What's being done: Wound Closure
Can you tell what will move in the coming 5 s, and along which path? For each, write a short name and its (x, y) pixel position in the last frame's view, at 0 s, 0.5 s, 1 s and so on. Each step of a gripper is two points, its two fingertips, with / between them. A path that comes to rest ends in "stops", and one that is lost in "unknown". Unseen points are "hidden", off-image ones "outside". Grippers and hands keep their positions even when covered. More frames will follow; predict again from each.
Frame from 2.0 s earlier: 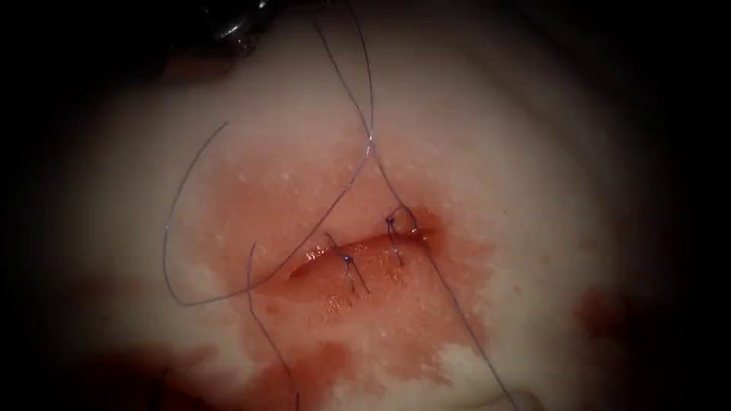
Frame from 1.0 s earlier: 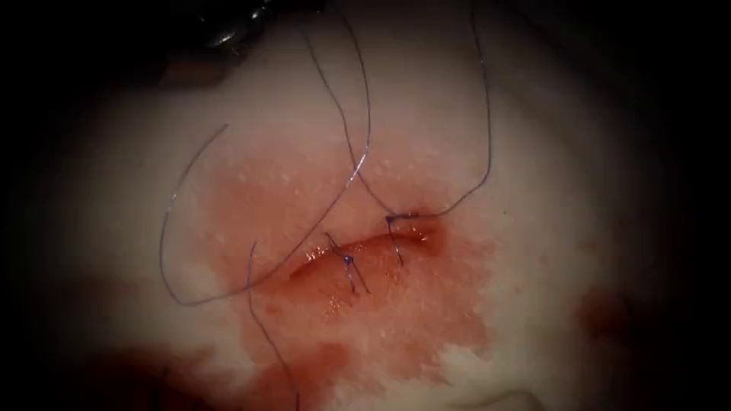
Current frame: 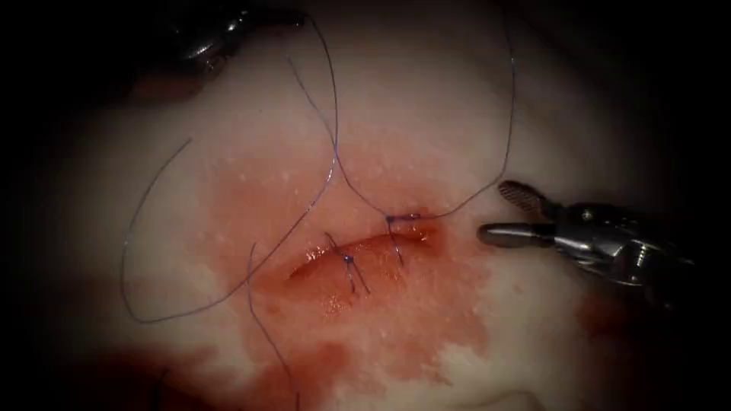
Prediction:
long purple suture thread: (280, 183) (281, 183) (283, 183) (283, 176) (283, 164) (286, 158) (281, 151) (277, 145) (273, 141) (272, 136) (291, 137)
short purple suture tail: (500, 131) (501, 172) (502, 212) (495, 243) (482, 269) (480, 297) (477, 316) (475, 312) (483, 254) (491, 256) (503, 263)
right gripper: (499, 187)/(479, 233) (492, 233)/(479, 263) (484, 279)/(479, 293) (476, 311)/(475, 319) (469, 336)/(467, 344) (468, 362)/(466, 370) (447, 358)/(444, 373) (458, 343)/(453, 373) (517, 262)/(511, 317) (453, 167)/(443, 213) (391, 171)/(380, 217)

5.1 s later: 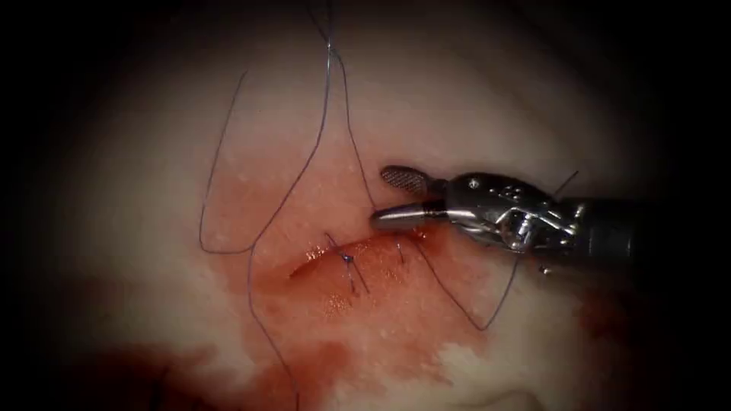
long purple suture thread: (295, 137) (304, 142) (313, 147) (318, 150) (321, 153) (318, 151) (254, 114) (240, 87) stops
short purple suture tail: (506, 265) (509, 270) (512, 274) (514, 274) (513, 277) (517, 269) (521, 260) stops
left gripper: outside outside outside outside outside outside outside outside outside (455, 71)/(464, 159) (527, 164)/(527, 239)
right gripper: (380, 172)/(370, 219) (362, 174)/(350, 220) (343, 175)/(330, 221) (330, 177)/(317, 222) (327, 179)/(315, 224) (333, 178)/(320, 223) (449, 154)/(437, 200) (483, 156)/(472, 200) (521, 161)/(511, 204) (522, 172)/(513, 216) (515, 181)/(506, 224)

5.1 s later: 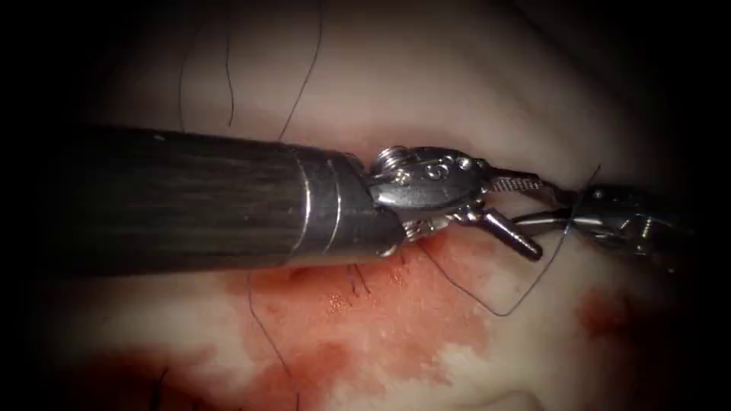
short purple suture tail: (523, 258) (523, 258) (531, 228) (491, 186) (451, 143) (415, 106) (396, 94) (377, 82) (352, 68) (356, 81) (365, 94)
left gripper: (541, 183)/(539, 255) (567, 217)/(561, 274) (564, 221)/(562, 229) (507, 149)/(506, 157) (450, 77)/(449, 85) (405, 20)/(405, 28) (407, 22)/(407, 30) (409, 24)/(409, 32) (387, 13)/(387, 21) (340, 4)/(347, 39) (328, 15)/(338, 86)
right gripper: (514, 183)/(505, 226) (512, 186)/(501, 228) (509, 186)/(498, 229) (476, 191)/(465, 236) (442, 195)/(431, 243) (411, 199)/(401, 245) (391, 202)/(385, 228) (371, 205)/(369, 212) (413, 183)/(403, 220) (438, 174)/(425, 224) (464, 159)/(452, 211)

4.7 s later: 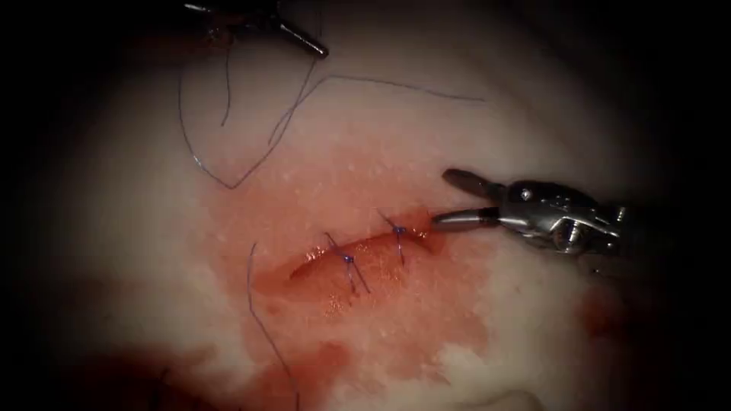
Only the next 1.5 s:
left gripper: (314, 0)/(326, 54) (338, 26)/(346, 107) (290, 105)/(290, 193) (257, 139)/(254, 226)
right gripper: (443, 174)/(431, 224) (478, 150)/(467, 202) (481, 158)/(473, 218) (483, 172)/(478, 234)

